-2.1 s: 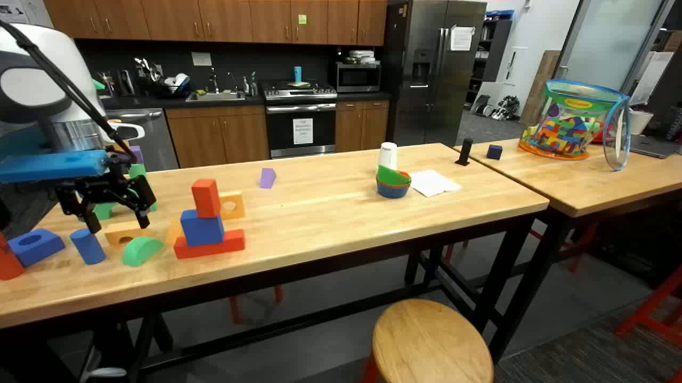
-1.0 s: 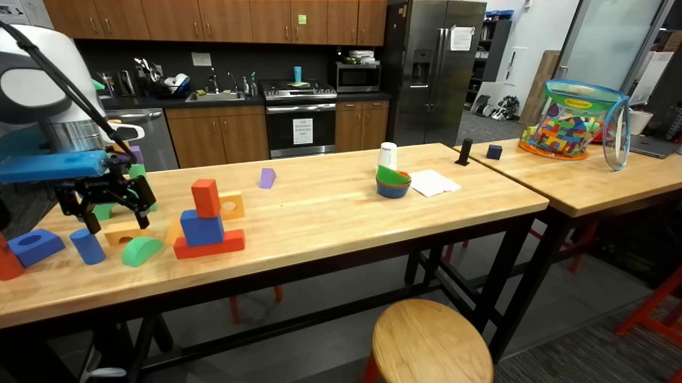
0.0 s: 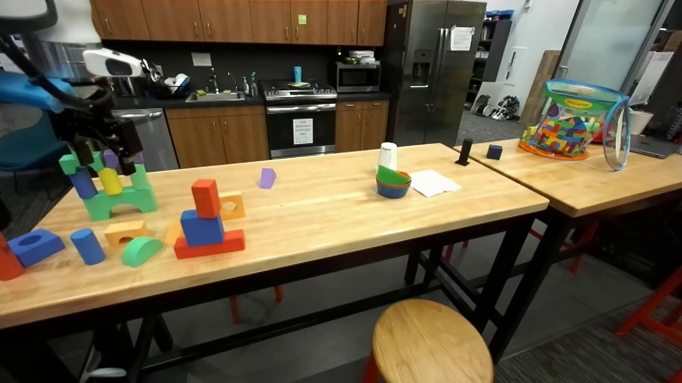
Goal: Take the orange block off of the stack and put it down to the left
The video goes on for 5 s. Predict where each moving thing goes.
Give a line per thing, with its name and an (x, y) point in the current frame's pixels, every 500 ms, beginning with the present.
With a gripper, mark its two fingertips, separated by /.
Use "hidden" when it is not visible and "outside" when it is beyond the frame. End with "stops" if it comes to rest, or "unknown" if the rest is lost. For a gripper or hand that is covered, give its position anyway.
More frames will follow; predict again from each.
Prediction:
gripper: (129, 175)/(90, 167) (150, 172)/(115, 159) (149, 174)/(114, 161) (149, 191)/(123, 174) (147, 202)/(142, 180) (148, 194)/(151, 171) (167, 193)/(168, 172) (181, 190)/(180, 170) (195, 186)/(193, 165) (206, 192)/(206, 173) (202, 191)/(205, 174)

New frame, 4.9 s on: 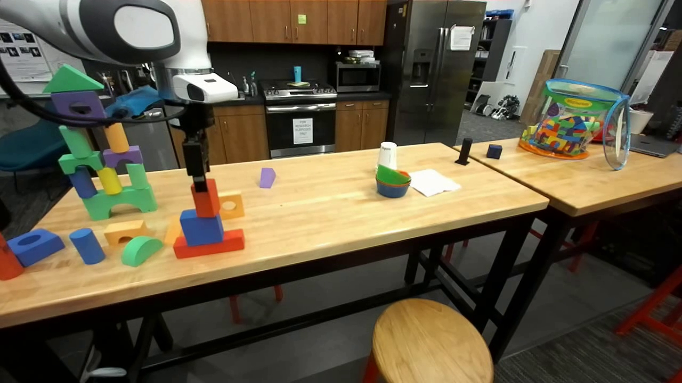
orange rectangular block: (207, 198) (207, 198) (207, 198) (207, 198) (208, 197) (205, 195) (183, 194) (160, 205) (150, 216) (131, 225) (114, 232)
gripper: (203, 192)/(205, 174) (202, 192)/(204, 174) (200, 194)/(203, 176) (199, 197)/(203, 179) (200, 199)/(203, 188) (200, 197)/(201, 189) (179, 190)/(177, 182) (154, 205)/(149, 198) (146, 217)/(140, 210) (127, 224)/(120, 218) (111, 235)/(103, 229)

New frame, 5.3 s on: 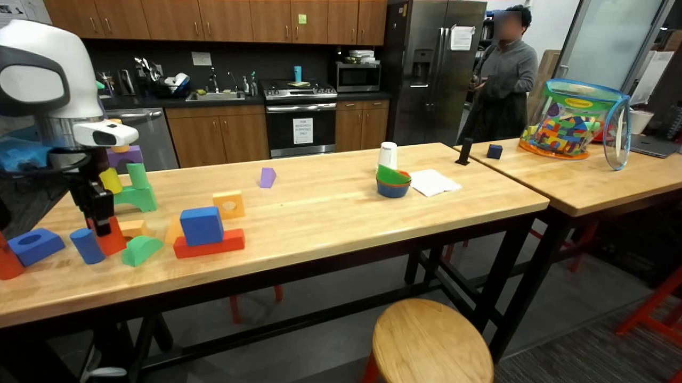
orange rectangular block: (107, 235) (80, 242) (68, 242) (64, 237) (61, 232) (53, 232) (50, 235) (44, 245) (43, 258) (42, 267) (41, 269)
gripper: (105, 236)/(96, 230) (79, 243)/(67, 237) (70, 241)/(55, 239) (73, 234)/(56, 235) (65, 230)/(46, 231) (58, 229)/(39, 231) (54, 233)/(35, 235) (47, 242)/(27, 244) (44, 252)/(23, 253) (54, 255)/(15, 256) (54, 255)/(14, 256)

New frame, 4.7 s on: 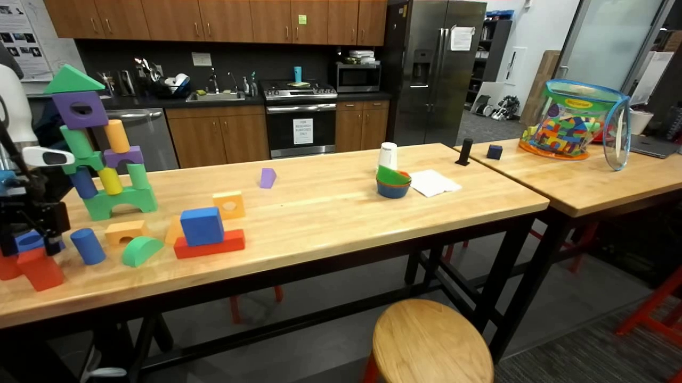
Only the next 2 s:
gripper: (54, 255)/(14, 256) (55, 255)/(14, 256) (67, 242)/(22, 243) (64, 227)/(17, 230) (97, 226)/(58, 220)

